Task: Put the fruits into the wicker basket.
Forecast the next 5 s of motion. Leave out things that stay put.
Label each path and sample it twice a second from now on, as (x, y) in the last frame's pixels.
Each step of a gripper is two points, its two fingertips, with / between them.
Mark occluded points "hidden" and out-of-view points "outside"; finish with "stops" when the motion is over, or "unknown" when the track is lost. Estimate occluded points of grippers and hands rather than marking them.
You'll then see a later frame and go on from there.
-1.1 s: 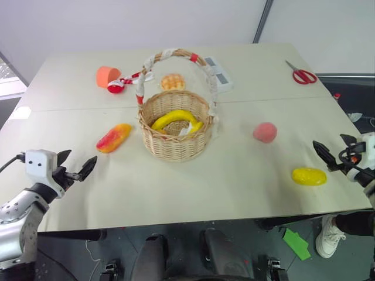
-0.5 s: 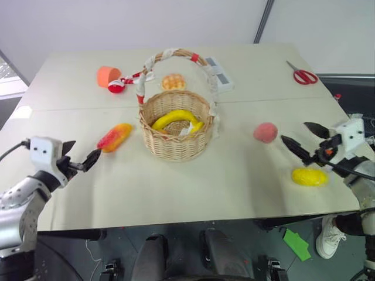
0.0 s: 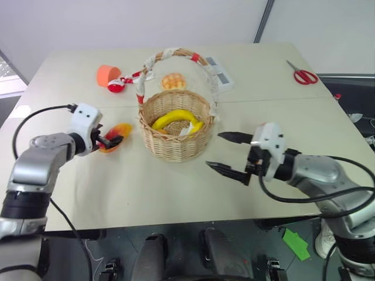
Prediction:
red-orange mango: (114, 138) (115, 136) (139, 127) (178, 121) (178, 122) (178, 123) (180, 123) (184, 122) (179, 122) stops
pink peach: (265, 132) (265, 132) (265, 132) (265, 132) (265, 129) (246, 118) (180, 106) (204, 113) (196, 113) hidden hidden
yellow lemon: hidden hidden hidden (309, 177) (309, 177) (310, 177) (315, 180) (317, 183) (309, 177) (252, 146) (195, 116)
wicker basket: (177, 115) (177, 115) (177, 115) (177, 115) (177, 115) (178, 115) (181, 115) (185, 115) (177, 115) stops
left gripper: (112, 126)/(124, 137) (115, 127)/(125, 138) (140, 109)/(152, 126) (181, 90)/(195, 115) (187, 107)/(199, 134) (170, 108)/(184, 134) (143, 109)/(160, 132) (172, 117)/(186, 144) (212, 130)/(220, 163) (184, 122)/(196, 150) (156, 113)/(171, 137)
right gripper: (205, 162)/(217, 134) (195, 170)/(206, 140) (213, 156)/(228, 130) (237, 139)/(255, 118) (253, 129)/(272, 118) (235, 122)/(253, 111) (173, 115)/(189, 95) (225, 145)/(237, 114) (304, 194)/(312, 166) (245, 160)/(257, 137) (187, 126)/(201, 109)

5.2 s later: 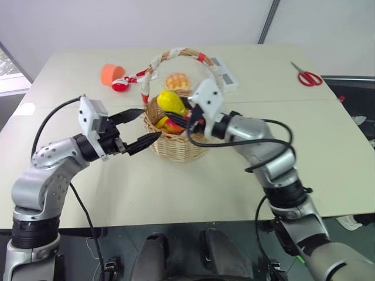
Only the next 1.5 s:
red-orange mango: (179, 122) (179, 122) (179, 122) (224, 103)
pink peach: hidden (196, 113) (196, 113) (239, 98)
yellow lemon: (172, 104) (173, 123) (173, 127) (215, 106)
wicker basket: (180, 115) (178, 115) (177, 115) (230, 95)
yellow banana: (179, 118) (177, 118) (176, 118) (224, 100)
left gripper: (145, 110)/(162, 132) (147, 109)/(164, 129) (153, 105)/(170, 124) (158, 107)/(175, 126)
right gripper: (164, 112)/(179, 97) (198, 118)/(217, 101) (202, 104)/(217, 99) (255, 103)/(261, 84)

